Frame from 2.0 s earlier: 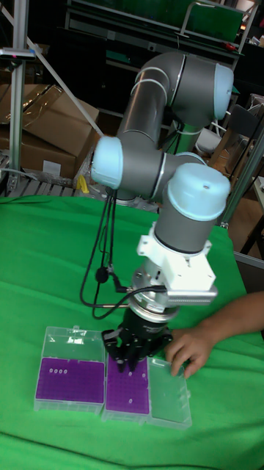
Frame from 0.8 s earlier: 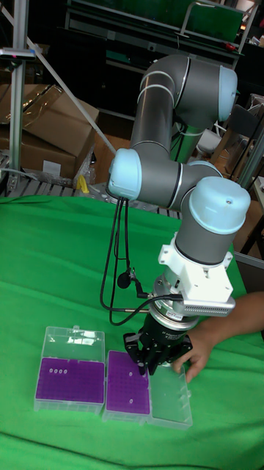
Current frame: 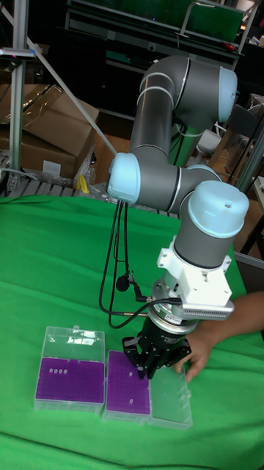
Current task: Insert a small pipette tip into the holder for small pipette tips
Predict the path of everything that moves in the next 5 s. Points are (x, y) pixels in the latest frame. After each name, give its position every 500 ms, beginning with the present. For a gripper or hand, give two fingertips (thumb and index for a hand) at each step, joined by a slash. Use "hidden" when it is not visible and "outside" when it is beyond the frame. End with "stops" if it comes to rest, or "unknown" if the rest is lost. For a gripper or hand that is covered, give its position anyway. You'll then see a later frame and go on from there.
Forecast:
small clear pipette tip: (144, 377) hidden hidden hidden hidden (133, 369) (111, 373) (93, 378) (77, 383) (71, 384) (71, 382)
clear tip box with dark purple rack: (71, 371) (71, 371) (70, 371) (70, 371) (69, 370) (68, 370) (68, 370) (69, 373) (69, 376) (70, 377) (70, 379)
black two-finger gripper: (141, 378)/(150, 378) (142, 379)/(149, 379) (142, 380)/(148, 380) (141, 378)/(146, 379) (138, 373)/(143, 374) (135, 369)/(140, 369) (112, 370)/(117, 370) (94, 375)/(99, 374) (78, 380)/(83, 379) (72, 382)/(77, 380) (72, 380)/(77, 378)
human hand: (188, 382)/(179, 373) (188, 382)/(180, 373) (188, 382)/(180, 374) (189, 381)/(179, 374) (190, 378)/(177, 372) (191, 375)/(174, 370) (137, 355)/(120, 347) (122, 350)/(105, 344) (119, 350)/(104, 348) (118, 350)/(103, 350) (119, 351)/(104, 352)

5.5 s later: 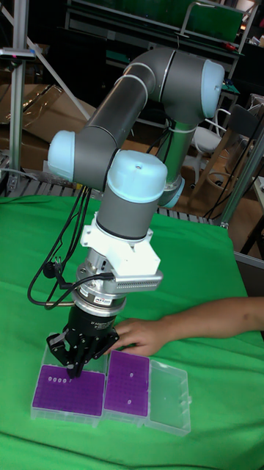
black two-finger gripper: (72, 378)/(77, 376) (71, 378)/(77, 377) (70, 379)/(77, 377) (73, 377)/(83, 375) (97, 376)/(107, 374) (121, 375)/(131, 375) (128, 375)/(137, 375) (130, 376)/(138, 376) (129, 377)/(137, 377) (130, 373)/(136, 373) (131, 370)/(136, 370)
human hand: (120, 351)/(104, 353) (119, 351)/(105, 352) (119, 350)/(105, 351) (118, 348)/(109, 346) (153, 368)/(146, 362) (189, 387)/(182, 379) (189, 386)/(182, 376) stops

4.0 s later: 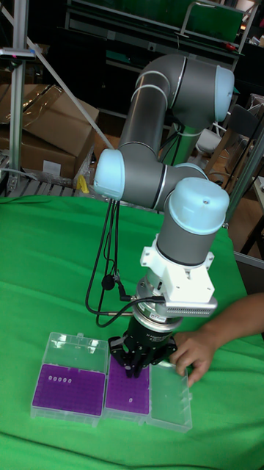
small clear pipette tip: (133, 375) (132, 373) (131, 371) (121, 373) (105, 378) (89, 383) (82, 384) (76, 384) (73, 383) (74, 382) (75, 381)
small clear pipette tip: (131, 400) (130, 399) (129, 398) (129, 393) (129, 386) (129, 380) stops
clear tip box with light purple rack: (148, 391) (147, 390) (147, 389) (146, 385) (146, 379) (146, 373) stops
black two-finger gripper: (129, 377)/(137, 377) (130, 373)/(136, 373) (131, 370)/(136, 370) (122, 371)/(127, 371) (106, 376)/(111, 375) (90, 380)/(95, 379) (83, 381)/(88, 380) (77, 381)/(83, 380) (74, 380)/(80, 380) (75, 380)/(80, 379) (76, 379)/(81, 378)
human hand: (189, 386)/(183, 375) (189, 386)/(183, 375) (189, 386)/(182, 375) (177, 374)/(169, 366) (157, 355)/(147, 350) (137, 336)/(126, 334) (131, 332)/(121, 331) (129, 332)/(120, 331) stops

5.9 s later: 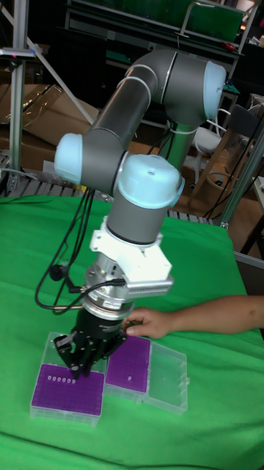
small clear pipette tip: (130, 378) (130, 378) hidden hidden hidden hidden hidden hidden (122, 374) (104, 377) (90, 378)
black two-finger gripper: (76, 378)/(86, 377) (114, 378)/(124, 377) (118, 379)/(128, 378) (124, 380)/(133, 379) (128, 381)/(137, 380) (128, 383)/(135, 382) (128, 385)/(134, 385) (127, 378)/(132, 378) (123, 372)/(128, 372) (105, 374)/(110, 373) (92, 376)/(97, 375)
human hand: (127, 331)/(120, 331) (127, 331)/(120, 331) (127, 331)/(119, 331) (127, 331)/(117, 332) (127, 331)/(115, 332) (127, 331)/(115, 332) (127, 331)/(115, 332) (127, 331)/(114, 330) (127, 331)/(113, 329) (127, 331)/(116, 331) (126, 331)/(117, 331)

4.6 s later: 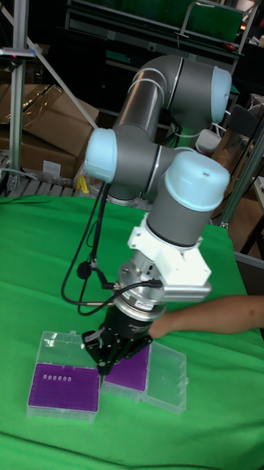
small clear pipette tip: (100, 377) (87, 379) (77, 380) (76, 380) (75, 380) (74, 380) (75, 381) (75, 382) (75, 382) (75, 380) (75, 378)
black two-finger gripper: (102, 374)/(107, 374) (89, 376)/(94, 376) (79, 378)/(84, 378) (78, 378)/(83, 378) (76, 378)/(82, 378) (76, 377)/(82, 377) (76, 378)/(82, 377) (76, 378)/(81, 377) (76, 378)/(81, 377) (76, 376)/(81, 375) (75, 375)/(80, 374)
human hand: (127, 331)/(117, 331) (126, 331)/(117, 331) (126, 331)/(118, 330) (126, 331)/(118, 330) (126, 331)/(119, 330) (126, 331)/(119, 330) (124, 330)/(115, 330) (120, 328)/(107, 328) (117, 327)/(102, 328) (115, 329)/(99, 330) (112, 332)/(96, 332)

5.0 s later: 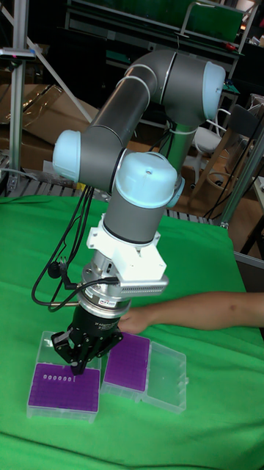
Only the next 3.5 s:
black two-finger gripper: (75, 375)/(80, 374) (75, 377)/(80, 375) (73, 379)/(80, 377) (73, 377)/(79, 376) (73, 373)/(79, 372) (73, 368)/(78, 368) (85, 340)/(89, 340) (89, 318)/(93, 319)
human hand: (112, 332)/(96, 332) (112, 332)/(96, 333) (112, 332)/(96, 333) (112, 331)/(96, 333) (113, 330)/(98, 332) (114, 330)/(99, 332) (170, 334)/(155, 323) (232, 359)/(223, 346)

